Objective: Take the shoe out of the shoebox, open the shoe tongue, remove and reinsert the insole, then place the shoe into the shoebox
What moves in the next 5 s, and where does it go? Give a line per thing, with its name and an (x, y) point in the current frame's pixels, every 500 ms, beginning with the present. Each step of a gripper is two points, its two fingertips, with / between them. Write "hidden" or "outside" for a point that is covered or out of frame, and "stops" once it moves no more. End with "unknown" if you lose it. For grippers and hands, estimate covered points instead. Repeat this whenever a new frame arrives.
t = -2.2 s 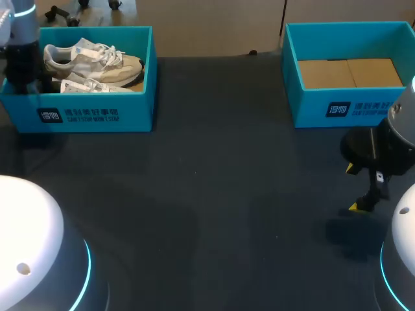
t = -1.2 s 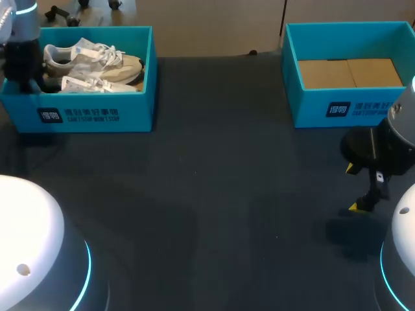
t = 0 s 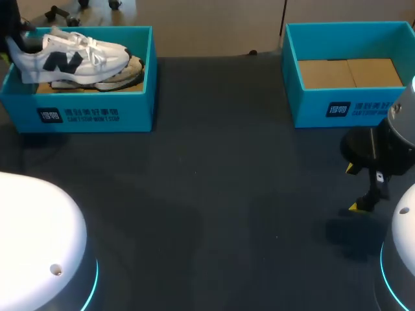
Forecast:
white sneaker with black logo: (69, 60) (58, 49) (54, 51) (59, 74) (73, 108) (103, 146) (143, 175) (175, 193) (201, 199) (221, 205) (230, 216)
robot's left gripper: (19, 63)/(12, 63) (1, 46)/outside outside outside (2, 106)/outside (31, 147)/(22, 145) (73, 166)/(64, 165) (105, 185)/(97, 183) (135, 191)/(128, 189) (159, 197)/(152, 196) (168, 203)/(161, 202)

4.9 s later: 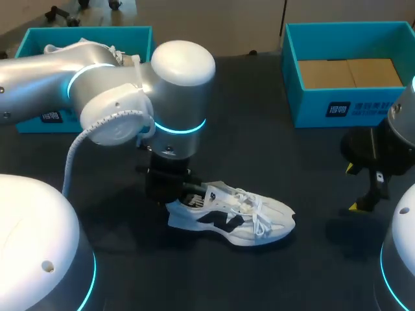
robot's left gripper: (168, 202)/(161, 201) (170, 205)/(163, 204) (173, 206)/(166, 204) (189, 208)/(158, 200) (172, 202)/(133, 198) (144, 181)/(103, 187) (142, 179)/(103, 186) (129, 151)/(92, 170) (123, 154)/(95, 181) (118, 154)/(101, 182) (110, 177)/(99, 205)

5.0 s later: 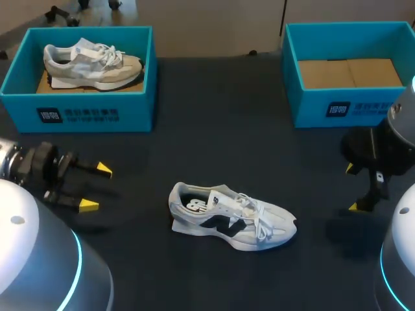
robot's left gripper: (110, 177)/(99, 205) (114, 180)/(104, 208) (127, 180)/(118, 207) (147, 185)/(136, 213) (161, 186)/(149, 214) (175, 190)/(164, 217) (181, 194)/(170, 221) (187, 195)/(177, 223) (192, 196)/(183, 223) (196, 198)/(187, 226) (199, 198)/(192, 226)

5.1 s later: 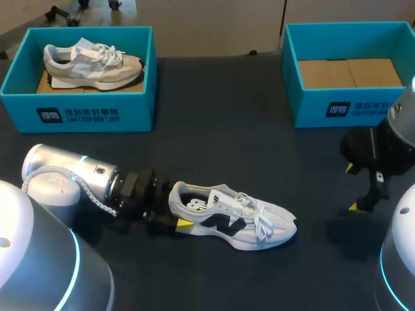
robot's right gripper: (354, 209)/(351, 176) (354, 209)/(351, 176) (354, 209)/(351, 176) (354, 209)/(351, 176) (354, 209)/(351, 176) (340, 204)/(347, 174) (307, 195)/(332, 176) (298, 191)/(328, 176) (258, 192)/(293, 181) (224, 194)/(261, 185) (214, 193)/(251, 184)

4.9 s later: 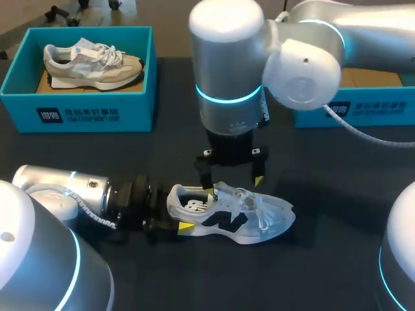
robot's right gripper: (214, 193)/(251, 184) (209, 190)/(248, 182) (199, 193)/(236, 185) (206, 197)/(241, 188) (203, 201)/(238, 192) (209, 204)/(243, 195) (217, 202)/(252, 193) (218, 200)/(254, 191) (227, 198)/(244, 194) (229, 196)/(240, 194) (238, 193)/(239, 193)

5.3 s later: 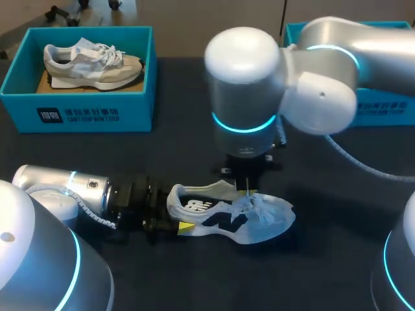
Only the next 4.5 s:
robot's right gripper: (247, 193)/(248, 193) (265, 191)/(266, 191) (269, 195)/(270, 195) (279, 204)/(280, 204) (280, 202)/(292, 205) (276, 184)/(295, 187) (259, 163)/(267, 163) (233, 162)/(233, 162) (222, 164)/(222, 164) (211, 179)/(211, 179)

